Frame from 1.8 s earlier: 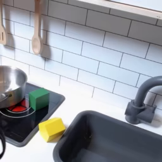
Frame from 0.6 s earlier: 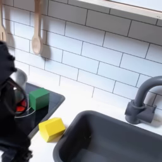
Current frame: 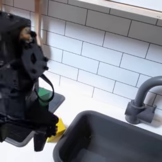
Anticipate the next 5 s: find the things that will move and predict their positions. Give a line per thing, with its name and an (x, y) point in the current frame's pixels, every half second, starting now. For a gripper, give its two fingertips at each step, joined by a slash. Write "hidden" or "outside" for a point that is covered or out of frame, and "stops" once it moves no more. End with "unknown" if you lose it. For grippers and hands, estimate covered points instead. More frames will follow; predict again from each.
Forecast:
yellow pentagonal block: (52, 129) (52, 129) (52, 129) (52, 129) (52, 129) (52, 129) (55, 128) (57, 126) (58, 122) (58, 120) (59, 118)
gripper: (8, 139)/(39, 146) (13, 136)/(41, 140) (16, 129)/(43, 130) (16, 129)/(43, 130) (19, 128)/(45, 129) (33, 132)/(58, 131) (45, 133)/(68, 130) (48, 132)/(70, 128) (49, 130)/(70, 125) (48, 128)/(68, 122) (52, 126)/(71, 119)

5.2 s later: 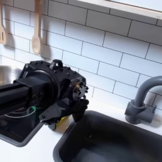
yellow pentagonal block: (59, 118) (58, 117) (57, 116) (56, 118) (54, 121) (53, 119) (53, 118) (53, 118) (52, 118) stops
gripper: (53, 125)/(72, 118) (53, 125)/(71, 116) (53, 125)/(71, 116) (53, 127)/(70, 116) (51, 131)/(68, 120) (41, 125)/(62, 117) (35, 122)/(57, 118) (34, 114)/(56, 111) (38, 116)/(58, 116) (39, 117)/(59, 117) (42, 117)/(58, 116)

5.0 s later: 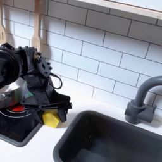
yellow pentagonal block: (52, 117) (53, 117) (60, 118) (69, 121) (78, 122) (82, 127) (88, 135) (88, 138) (86, 159) stops
gripper: (42, 117)/(58, 116) (45, 118)/(60, 117) (54, 119)/(69, 118) (60, 120)/(74, 120) (73, 121)/(88, 122) (77, 125)/(92, 125) (83, 133)/(98, 135) (84, 135)/(99, 138) (82, 135)/(102, 139) (80, 133)/(101, 137) (72, 125)/(94, 126)

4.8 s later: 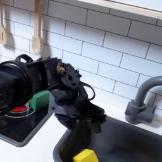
gripper: (75, 126)/(97, 127) (71, 122)/(93, 121) (66, 113)/(88, 111) (54, 105)/(75, 101) (34, 100)/(55, 94) (32, 96)/(52, 89) (33, 96)/(52, 89) (32, 95)/(51, 89) (30, 96)/(49, 89) (30, 98)/(48, 91) (30, 99)/(48, 92)

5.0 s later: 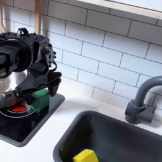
green cube: (40, 100) (40, 100) (39, 102) (39, 102) (39, 103) (38, 105) (41, 98) (37, 87) (20, 70) (9, 68) hidden
gripper: (30, 99)/(48, 92) (30, 102)/(48, 95) (29, 106)/(47, 98) (29, 107)/(46, 100) (29, 108)/(46, 100) (28, 108)/(46, 100) (32, 99)/(50, 92) (28, 90)/(46, 82) (12, 75)/(31, 65) outside/(17, 60) outside/(1, 59)

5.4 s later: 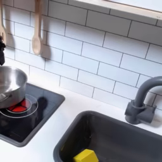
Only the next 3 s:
green cube: hidden hidden (0, 72) (0, 73) (2, 69) (3, 67) (3, 68)
gripper: outside outside/(1, 63) outside/(8, 66) outside/(9, 66) outside/(12, 59) outside/(13, 58) outside/(13, 60)

